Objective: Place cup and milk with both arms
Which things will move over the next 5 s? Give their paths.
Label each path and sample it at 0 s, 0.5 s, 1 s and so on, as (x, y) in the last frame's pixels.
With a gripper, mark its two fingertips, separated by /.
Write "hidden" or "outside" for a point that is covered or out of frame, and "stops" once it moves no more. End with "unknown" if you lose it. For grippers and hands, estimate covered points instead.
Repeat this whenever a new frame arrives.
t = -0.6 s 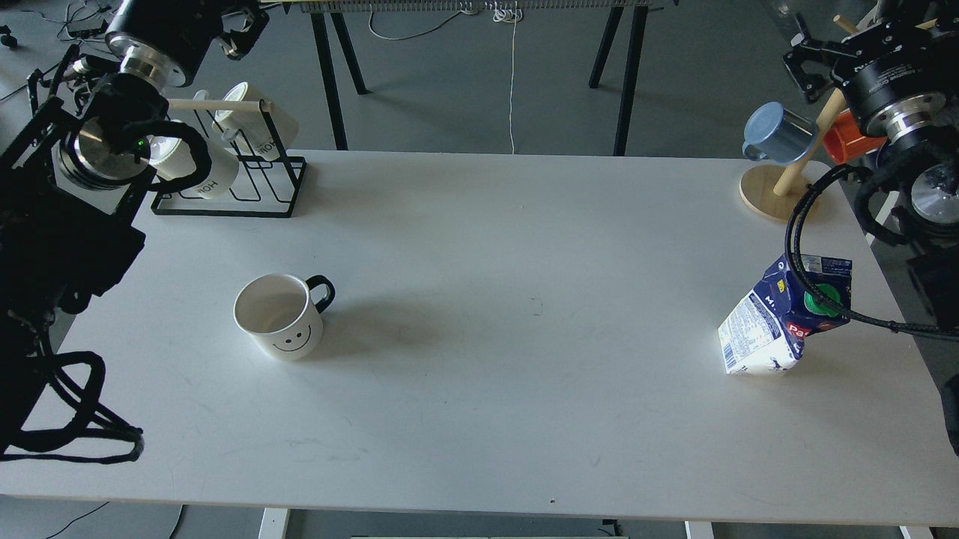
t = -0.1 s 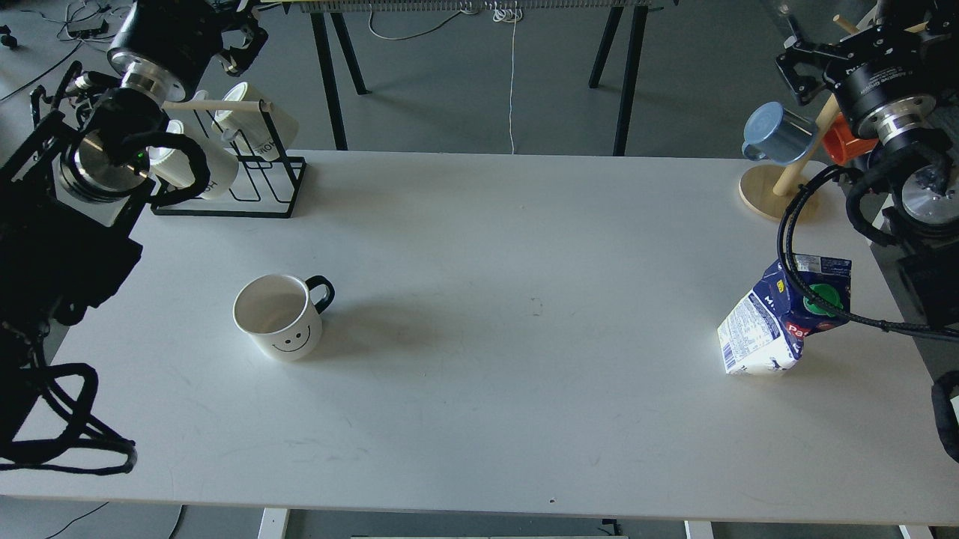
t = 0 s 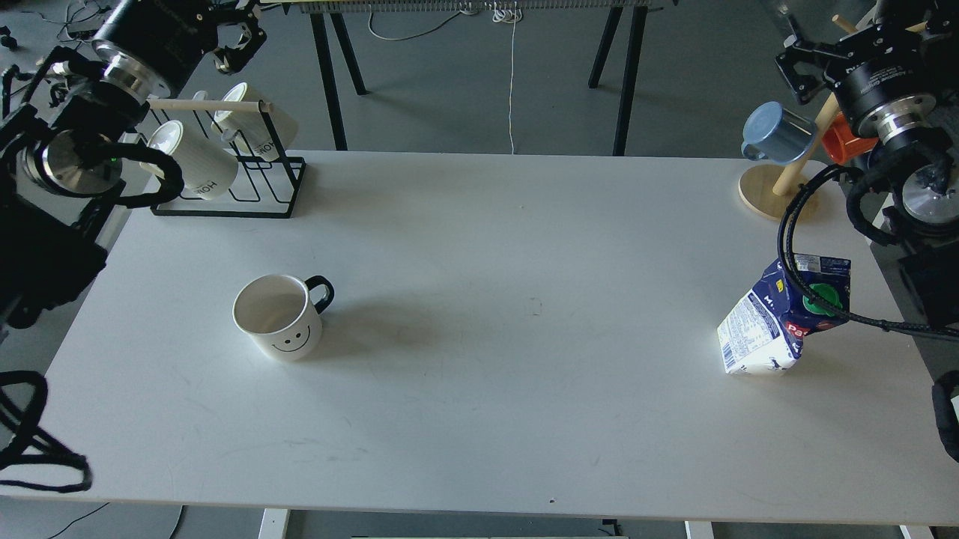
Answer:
white smiley mug with black handle: (282, 316) (282, 316) (282, 316) (282, 316) (282, 316) (282, 316) (330, 320) (456, 330) (553, 340) (556, 348) (560, 352)
robot's left gripper: outside (275, 29)/(271, 83) (263, 149)/(231, 170) (268, 262)/(228, 244) (248, 294)/(213, 277) (246, 291)/(233, 285) (263, 295)/(262, 295) (424, 256)/(423, 256) (538, 313)/(536, 310) (541, 324)/(526, 303) (555, 258)/(518, 228)
robot's right gripper: outside/(786, 25) outside/(791, 24) outside/(791, 24) outside/(789, 24) outside/(788, 25) outside/(790, 25) outside/(792, 28) outside outside outside outside

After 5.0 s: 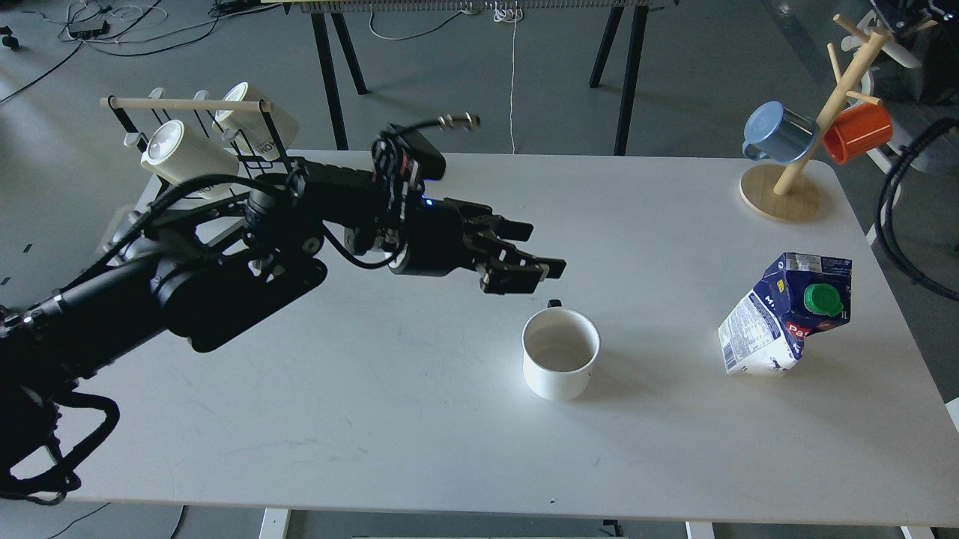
blue and white milk carton with green cap: (784, 313) (784, 313) (784, 313) (784, 313) (775, 315) (730, 325) (686, 335) (639, 334) (624, 331) stops
robot's left gripper: (555, 251)/(518, 223) outside/(441, 11) outside outside/(373, 0) outside outside outside outside outside outside outside
robot's right gripper: outside outside outside/(901, 318) (861, 357)/(784, 375) (830, 339)/(769, 350) (783, 318)/(778, 319) (703, 335)/(697, 337) (616, 345)/(609, 348) (646, 346)/(584, 369) (659, 367)/(595, 389) (733, 378)/(662, 405)

